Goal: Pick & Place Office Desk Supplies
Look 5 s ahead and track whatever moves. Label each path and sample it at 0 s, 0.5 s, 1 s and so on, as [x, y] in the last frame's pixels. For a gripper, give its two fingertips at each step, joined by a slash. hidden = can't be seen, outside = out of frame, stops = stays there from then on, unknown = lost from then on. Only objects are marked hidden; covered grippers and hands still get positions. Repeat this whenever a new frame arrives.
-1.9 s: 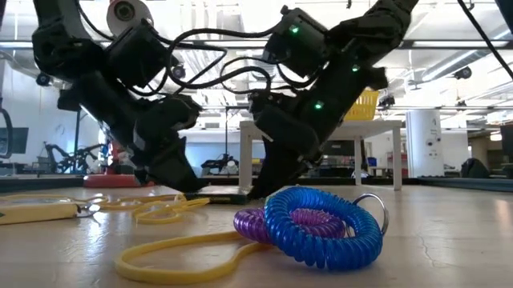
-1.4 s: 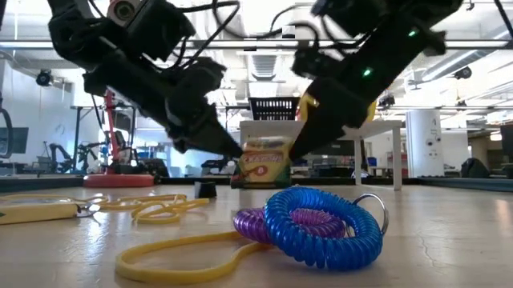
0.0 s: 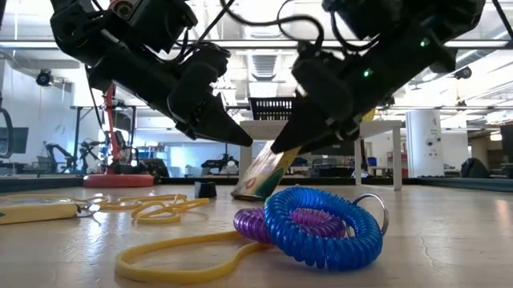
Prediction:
yellow Crayola crayon box: [267, 170] [289, 109] [310, 48] [322, 47] [327, 86] [330, 96] [328, 100] [327, 113] stops
robot's left gripper: [251, 144]/[251, 144] [245, 123]/[245, 123] [231, 118]/[231, 118] [231, 122]/[231, 122] [234, 120]/[234, 120] [235, 118]/[235, 118] [235, 117]/[235, 117] [242, 105]/[242, 105] [222, 136]/[222, 136] [207, 158]/[205, 159] [211, 183]/[207, 186]
robot's right gripper: [273, 152]/[284, 156] [275, 151]/[279, 152] [292, 39]/[293, 41] [352, 29]/[353, 30] [332, 69]/[335, 71] [332, 78]/[340, 81] [335, 81]/[343, 84] [345, 47]/[350, 51] [337, 48]/[335, 49] [338, 92]/[338, 92] [338, 111]/[338, 110]

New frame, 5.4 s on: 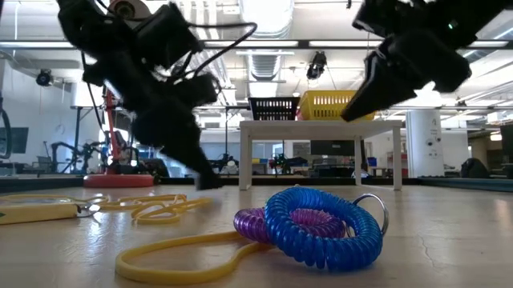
black binder clip: [209, 182] [276, 79] [273, 95] hidden hidden hidden hidden hidden hidden hidden hidden
small green clip: hidden hidden hidden hidden hidden [299, 179] [340, 132] [332, 97] hidden hidden hidden
robot's left gripper: [214, 179]/[214, 179] [298, 51]/[298, 51] [276, 91]/[280, 90] [264, 54]/[268, 48] [255, 63]/[255, 52] [242, 86]/[244, 76] [242, 87]/[244, 78] [242, 86]/[244, 78] [241, 89]/[245, 81] stops
robot's right gripper: [344, 120]/[343, 118] [346, 140]/[348, 141] [345, 131]/[346, 133] [322, 149]/[324, 150] [297, 184]/[276, 183] [299, 214]/[288, 212] [344, 51]/[343, 52] [314, 50]/[315, 50] [327, 103]/[328, 104] [327, 75]/[331, 80] [348, 11]/[338, 27]

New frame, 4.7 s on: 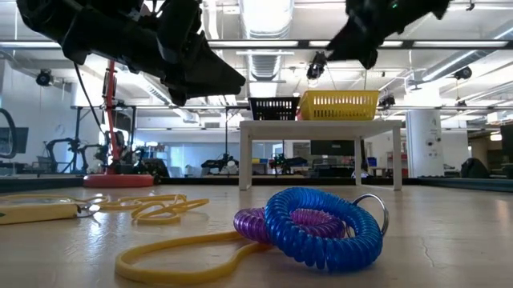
yellow rubber band: [169, 210] [169, 210] [169, 210] [169, 210] [180, 210] [246, 170] [258, 118] [247, 97] [248, 104] [257, 103] [272, 89]
robot's left gripper: [241, 89]/[244, 81] [241, 90]/[245, 83] [231, 106]/[234, 101] [188, 119]/[191, 116] [184, 131]/[188, 127] [201, 99]/[204, 92] [215, 53]/[215, 42] [266, 64]/[269, 48] [290, 84]/[294, 78] [291, 88]/[291, 88] [293, 53]/[293, 53]
robot's right gripper: [325, 51]/[326, 60] [362, 42]/[350, 58] [284, 127]/[270, 133] [209, 176]/[186, 177] [204, 200]/[198, 200] [277, 159]/[276, 159] [269, 50]/[269, 50] [262, 34]/[262, 34] [263, 49]/[263, 49] [301, 77]/[301, 78] [335, 105]/[335, 105]

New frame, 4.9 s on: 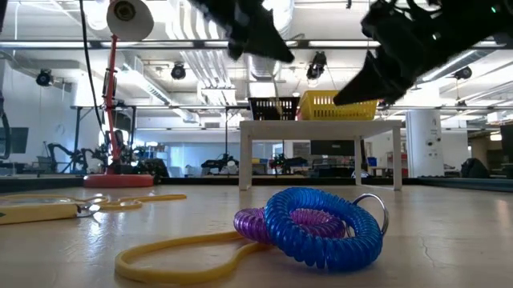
yellow Crayola crayon box: [24, 212] [24, 212] [24, 212] [24, 212] [24, 212] [24, 212] [92, 209] [158, 204] [185, 204] [210, 205] [239, 204]
yellow rubber band: [273, 90] [270, 82] [273, 108] hidden hidden hidden hidden hidden hidden hidden hidden
yellow rubber band: [138, 202] [138, 202] [138, 202] [138, 202] [138, 202] [138, 202] [172, 203] [213, 202] [236, 201] [252, 200] [263, 199]
robot's left gripper: [291, 62]/[291, 62] [279, 60]/[279, 60] [266, 92]/[273, 89] [261, 61]/[264, 53] [211, 103]/[211, 92] outside outside [190, 169]/[191, 169] [125, 188]/[125, 188] [155, 210]/[155, 210] [198, 209]/[198, 209]
robot's right gripper: [334, 103]/[334, 103] [333, 112]/[333, 113] [325, 106]/[326, 106] [325, 89]/[324, 90] [298, 132]/[284, 140] [252, 142]/[248, 143] [274, 164]/[271, 164] [324, 194]/[324, 194] [301, 175]/[299, 181] [294, 193]/[286, 194] [315, 213]/[311, 216]

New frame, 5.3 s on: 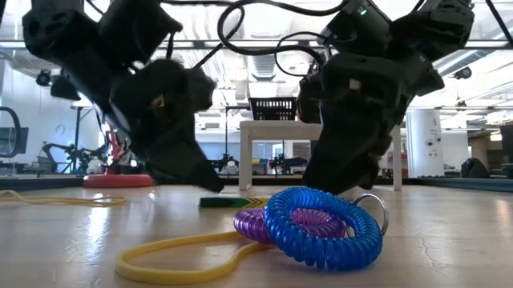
yellow Crayola crayon box: [253, 202] [248, 202] [271, 176] [289, 192] [297, 202] [299, 202] [304, 192] [308, 203] [309, 210] [309, 210] [310, 195]
robot's left gripper: [219, 191]/[219, 191] [208, 121]/[208, 120] [199, 127]/[199, 127] [249, 125]/[250, 123] [240, 188]/[239, 180] [252, 218]/[254, 212] [258, 212]/[259, 212] [273, 173]/[273, 172] [256, 158]/[256, 157] [267, 172]/[267, 172] [266, 173]/[266, 173]
robot's right gripper: [320, 214]/[323, 227] [302, 211]/[307, 215] [295, 153]/[295, 154] [302, 86]/[302, 86] [302, 181]/[305, 187] [305, 186]/[311, 201] [305, 170]/[306, 178] [311, 170]/[311, 170] [316, 180]/[317, 184] [318, 191]/[318, 197] [319, 211]/[319, 211]

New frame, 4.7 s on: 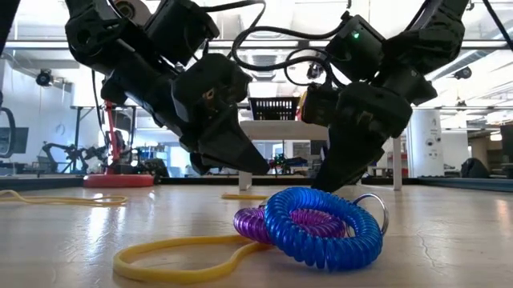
yellow Crayola crayon box: [309, 210] [311, 186] [313, 164] [313, 149] [310, 151] [303, 149] [297, 158] [297, 158] [290, 139] [301, 119] [318, 100]
yellow rubber band: [265, 198] [271, 193] [279, 188] [287, 182] hidden [302, 192] [317, 200] stops
robot's left gripper: [266, 173]/[267, 172] [267, 167]/[268, 167] [287, 124]/[289, 118] [290, 119]/[295, 98] [293, 114]/[298, 92] [295, 107]/[296, 101] [287, 125]/[287, 124] [284, 116]/[284, 115] [277, 99]/[277, 92] [234, 104]/[236, 98] [240, 105]/[242, 98]
robot's right gripper: [314, 204]/[313, 208] [323, 200]/[323, 200] [317, 114]/[317, 114] [335, 113]/[335, 113] [325, 103]/[325, 103] [317, 92]/[317, 92] [315, 67]/[313, 79] [308, 111]/[302, 128] [291, 114]/[290, 117] [331, 27]/[332, 29] [345, 50]/[347, 51]

